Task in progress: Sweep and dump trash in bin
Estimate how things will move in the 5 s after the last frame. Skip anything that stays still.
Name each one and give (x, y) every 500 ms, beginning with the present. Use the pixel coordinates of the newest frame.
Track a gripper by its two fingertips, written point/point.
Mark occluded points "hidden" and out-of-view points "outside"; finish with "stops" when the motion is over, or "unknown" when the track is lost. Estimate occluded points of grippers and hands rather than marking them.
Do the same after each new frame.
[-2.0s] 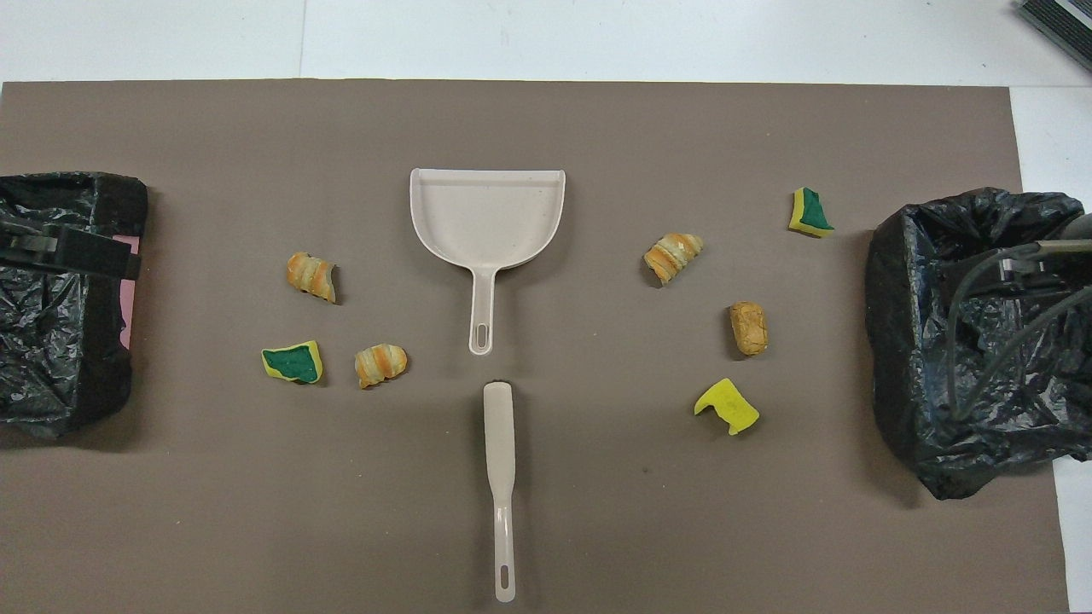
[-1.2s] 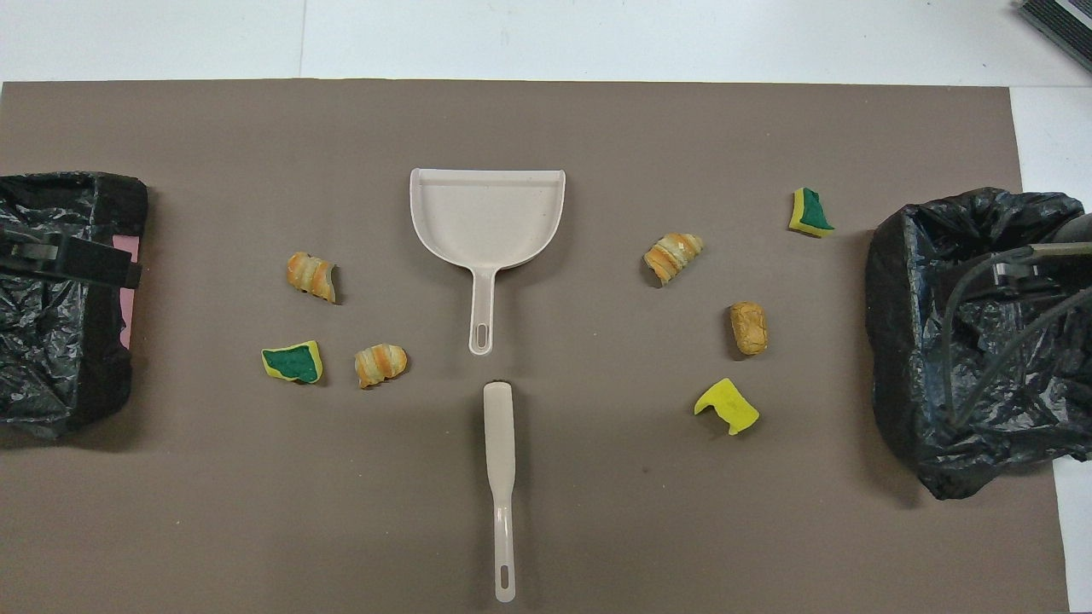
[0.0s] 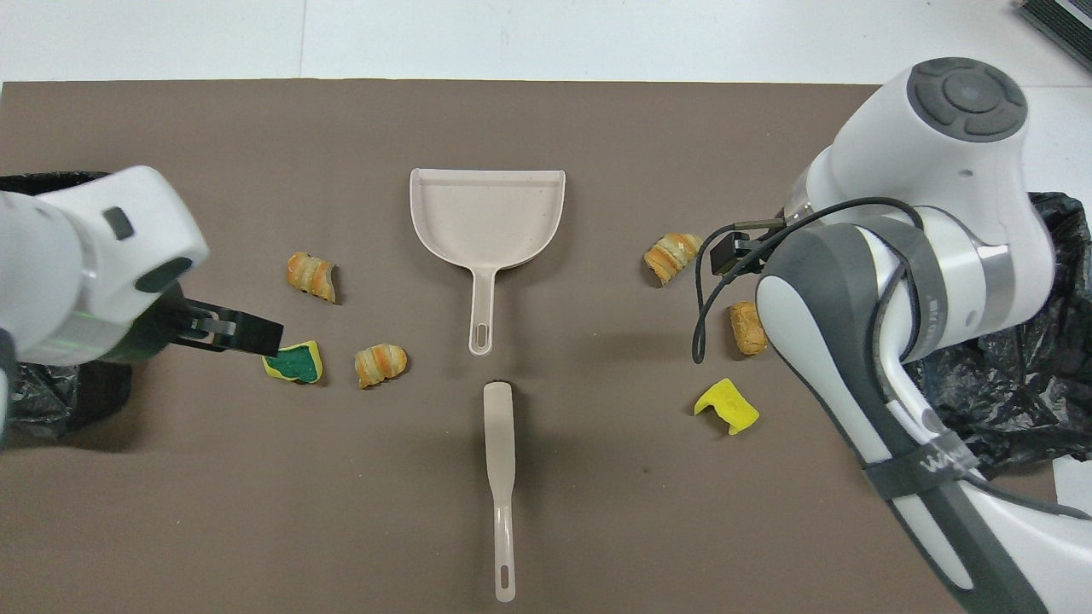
beige dustpan: (486, 235) (486, 235) (486, 235) (486, 235) (486, 235) (495, 228) (521, 209) (548, 209) (550, 264) (555, 324) (550, 343)
beige hand brush: (500, 483) (500, 483) (500, 483) (500, 483) (500, 483) (482, 479) (427, 462) (319, 416) (245, 400) (227, 408) (286, 415)
green and yellow sponge piece: (292, 362) hidden hidden (292, 362) (292, 362) (292, 362) (292, 362) (292, 362) (292, 362) (292, 362) (324, 362)
robot's left gripper: (261, 337)/(167, 322) (407, 431)/(325, 416) (483, 493)/(410, 481) (519, 528)/(453, 522) (519, 536)/(477, 533) (503, 536)/(484, 535) (433, 509)/(413, 510) (337, 463)/(316, 467) (246, 437)/(225, 445) (246, 462)/(225, 469) (308, 460)/(289, 466)
robot's right gripper: (803, 273)/(729, 275) (699, 276)/(631, 272) (600, 294)/(537, 279) (531, 298)/(468, 287) (520, 310)/(457, 304) (500, 309)/(478, 307) (524, 282)/(502, 279) (597, 270)/(575, 274) (622, 304)/(608, 321) (653, 312)/(652, 334) (641, 323)/(642, 344)

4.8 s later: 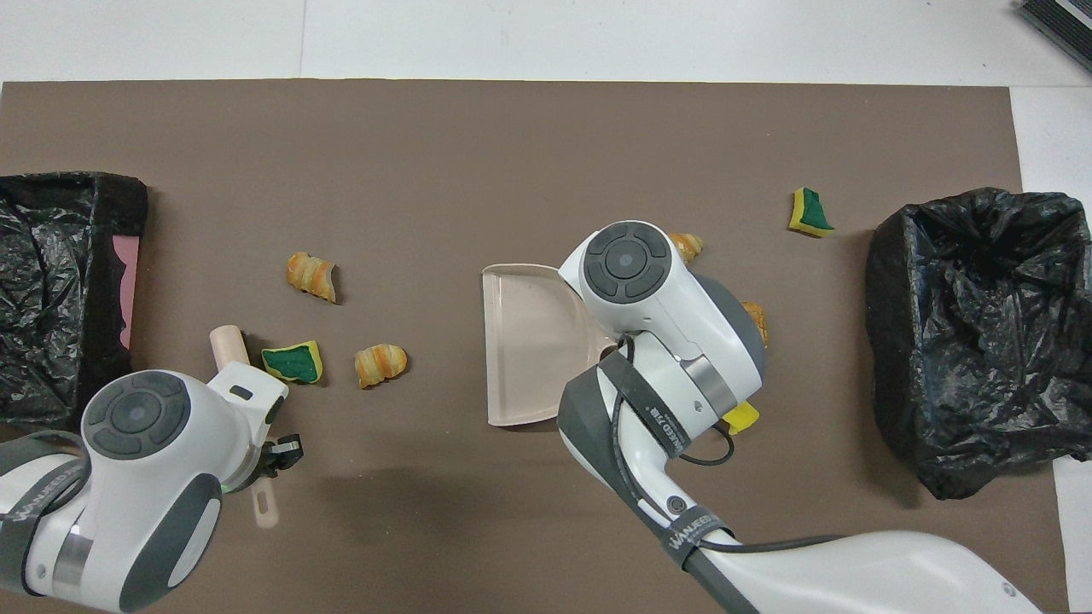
beige hand brush: (244, 421) (348, 406) (441, 399) (484, 368) (410, 319) (305, 289) (297, 312) (315, 339) (416, 383) (427, 385) (409, 382)
striped croissant: (311, 275) (311, 275) (311, 275) (311, 275) (311, 275) (313, 276) (334, 286) (370, 304) (457, 351) (472, 358) (462, 350)
green and yellow sponge piece: (292, 362) (374, 361) (475, 357) (516, 330) (456, 320) (445, 322) (445, 322) (459, 323) (517, 328) (543, 320) (554, 307)
striped croissant: (380, 363) (421, 366) (501, 391) (527, 385) (532, 368) (530, 372) (526, 384) (521, 394) (515, 394) (519, 385) (530, 372)
robot's left gripper: (268, 465)/(248, 471) (371, 448)/(353, 453) (459, 445)/(441, 448) (510, 420)/(492, 423) (420, 370)/(401, 372) (286, 339)/(268, 338) (227, 354)/(208, 351) (299, 389)/(281, 383) (412, 438)/(395, 432) (440, 437)/(421, 434) (420, 428)/(401, 431)
robot's right gripper: (642, 323)/(643, 344) (640, 321)/(641, 342) (636, 318)/(637, 339) (636, 317)/(638, 339) (644, 304)/(645, 325) (647, 316)/(646, 338) (655, 324)/(655, 347) (631, 330)/(631, 352) (618, 329)/(619, 351) (616, 327)/(617, 348) (640, 308)/(640, 329)

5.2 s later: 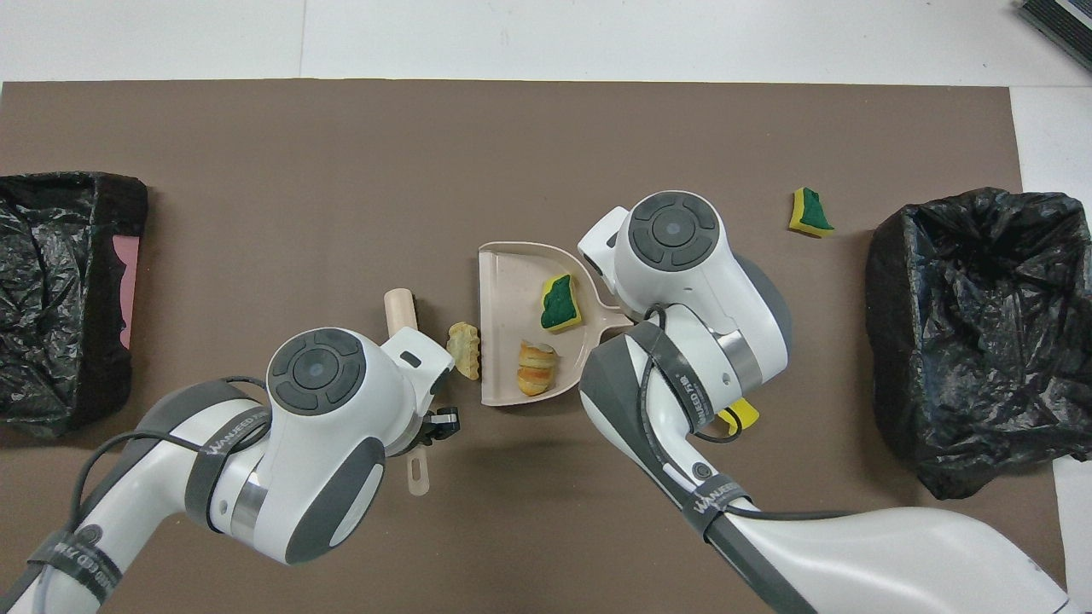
beige dustpan: (548, 321) (558, 340) (573, 331) (583, 325) (617, 308) (691, 279) (798, 257) (949, 257) (1088, 322) (1090, 346) (1090, 359)
beige hand brush: (408, 385) (453, 383) (503, 375) (484, 391) (478, 471) (486, 517) (491, 534) stops
striped croissant: (462, 350) (492, 349) (531, 338) (548, 335) (584, 317) (659, 286) (763, 263) (908, 264) (1050, 322) (999, 347) (945, 363)
green and yellow sponge piece: (560, 302) (568, 320) (581, 315) (592, 309) (628, 288) (702, 258) (809, 235) (950, 230) hidden (1074, 322) (1007, 342)
striped croissant: (536, 367) (546, 386) (560, 381) (575, 377) (614, 359) (688, 331) (790, 311) (931, 313) (1064, 374) (1036, 394) (1007, 403)
robot's left gripper: (423, 432)/(405, 435) (464, 445)/(445, 446) (530, 430)/(512, 432) (500, 432)/(481, 434) (485, 526)/(466, 527) (503, 585)/(484, 586) (504, 590)/(479, 592) (533, 487)/(465, 489) (458, 340)/(386, 338) (280, 286)/(194, 273) (146, 284)/(40, 273)
robot's right gripper: (643, 306)/(644, 327) (645, 320)/(647, 342) (662, 314)/(663, 335) (678, 305)/(680, 326) (705, 287)/(709, 308) (794, 253)/(798, 275) (900, 235)/(902, 258) (1090, 239)/(1090, 265) outside outside outside

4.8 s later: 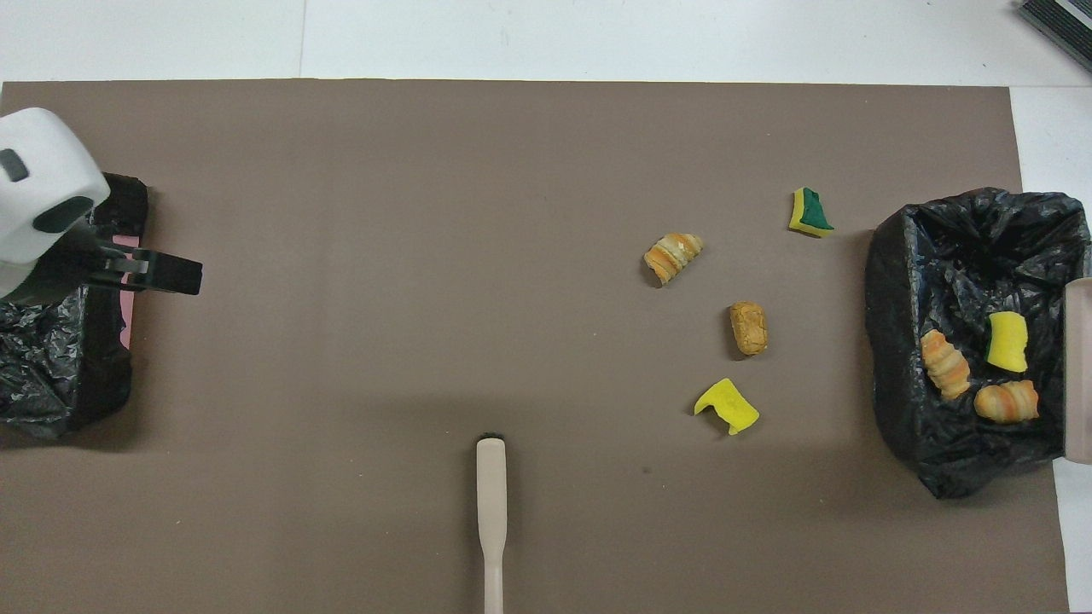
beige dustpan: (1090, 368) (1090, 345) (949, 325) (796, 291) (672, 260) (580, 252) (521, 250) (509, 248) stops
robot's left gripper: (186, 279)/(88, 267) (126, 285)/(17, 276) (122, 293)/(14, 285) (122, 294)/(14, 285) (110, 292)/(1, 286) (110, 292)/(1, 286) (110, 292)/(1, 286) (110, 292)/(1, 286) (137, 297)/(29, 286) (242, 269)/(143, 246) (448, 293)/(373, 270)
robot's right gripper: outside outside outside (895, 328)/(884, 350) (752, 331)/(733, 345) (618, 333)/(596, 339) (521, 326)/(500, 326) (549, 308)/(488, 301) (539, 383)/(470, 385) (538, 504)/(469, 510) (530, 560)/(473, 564)

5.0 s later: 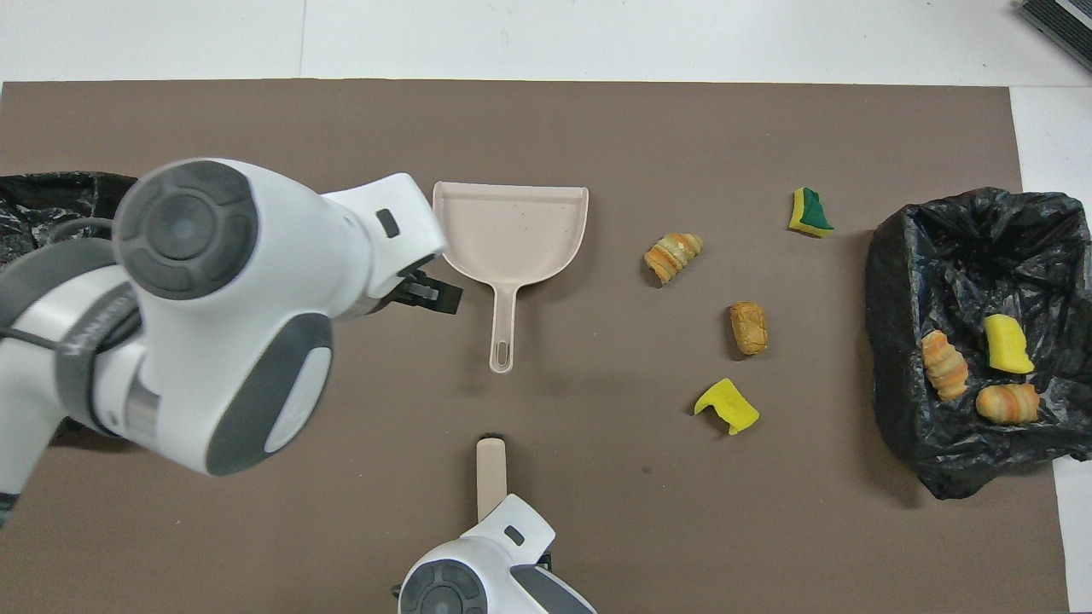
beige dustpan: (510, 249) (510, 249) (510, 249) (510, 249) (512, 245) (495, 236) (474, 243) (489, 292) (504, 326) (513, 338) (511, 334)
beige hand brush: (491, 536) (491, 536) (494, 536) (528, 514) (604, 471) (688, 462) (734, 482) (697, 448) (642, 413) (602, 396) (662, 360)
yellow sponge piece: (727, 404) (727, 404) (727, 404) (727, 404) (727, 404) (727, 404) (721, 401) (685, 375) (594, 361) (523, 366) (504, 363)
robot's left gripper: (433, 289)/(357, 265) (540, 313)/(475, 299) (532, 330)/(470, 316) (529, 334)/(469, 322) (514, 332)/(481, 328) (491, 319)/(470, 315) (406, 319)/(388, 306) (388, 335)/(378, 315) (412, 369)/(405, 348) stops
robot's right gripper: (529, 558)/(470, 563) (524, 577)/(476, 580) (502, 593)/(484, 594) (526, 565)/(509, 562) (593, 507)/(576, 499) (684, 497)/(667, 487) (731, 540)/(715, 529) (687, 494)/(671, 485) (656, 452)/(638, 449) (601, 441)/(584, 445) (680, 398)/(662, 400)

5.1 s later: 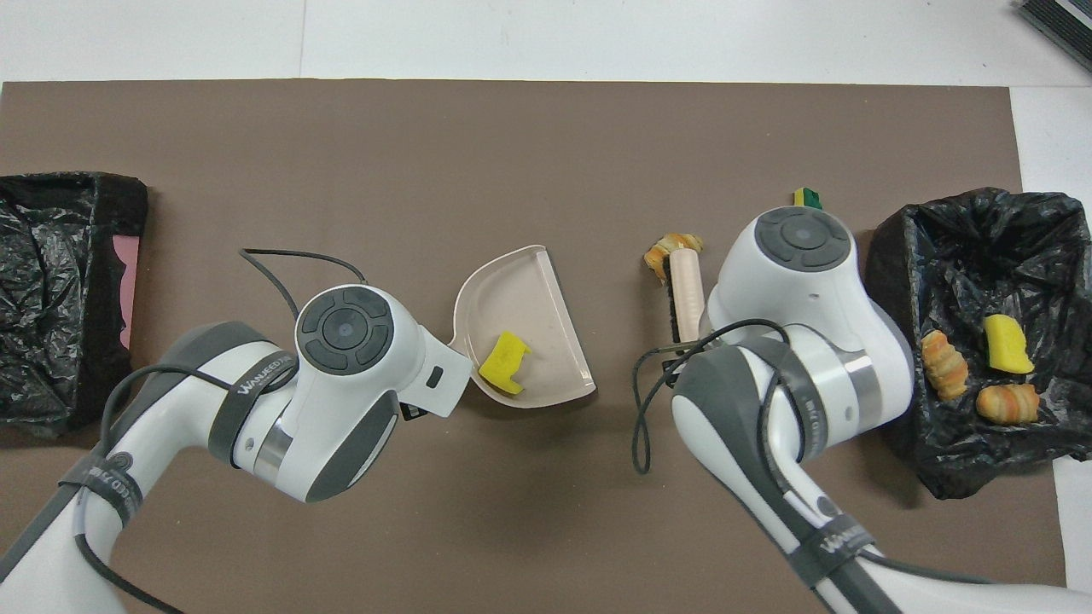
beige dustpan: (510, 333) (510, 333) (510, 333) (507, 331) (503, 330) (502, 328) (500, 326) (500, 326) (496, 323) (490, 319) (488, 317)
beige hand brush: (693, 348) (798, 374) (742, 374) (632, 379) (607, 354) (712, 292) (827, 268) (855, 263) (784, 276) (676, 304) (575, 339)
yellow sponge piece: (503, 362) (503, 362) (503, 362) (500, 360) (497, 359) (495, 355) (495, 353) (494, 353) (491, 351) (486, 347) (469, 344)
small brown bread roll: hidden (747, 327) (708, 321) (594, 333) (539, 338) (536, 333) (536, 331) (534, 330) (532, 326) (526, 322) (496, 326)
striped croissant: (672, 256) (672, 256) (672, 256) (668, 255) (665, 254) (665, 254) (665, 254) (665, 254) (665, 254) (608, 289) (534, 333)
green and yellow sponge wedge: (809, 211) (809, 211) (809, 211) (809, 211) (809, 211) hidden (809, 211) (806, 211) (732, 222) (626, 248) (526, 275)
robot's right gripper: (711, 392)/(693, 394) (826, 416)/(807, 415) (759, 414)/(742, 414) (644, 419)/(627, 421) (609, 408)/(591, 410) (728, 338)/(710, 342) (848, 307)/(829, 309) (869, 303)/(850, 304) (787, 310)/(770, 314) (693, 336)/(677, 341) (576, 385)/(560, 390)

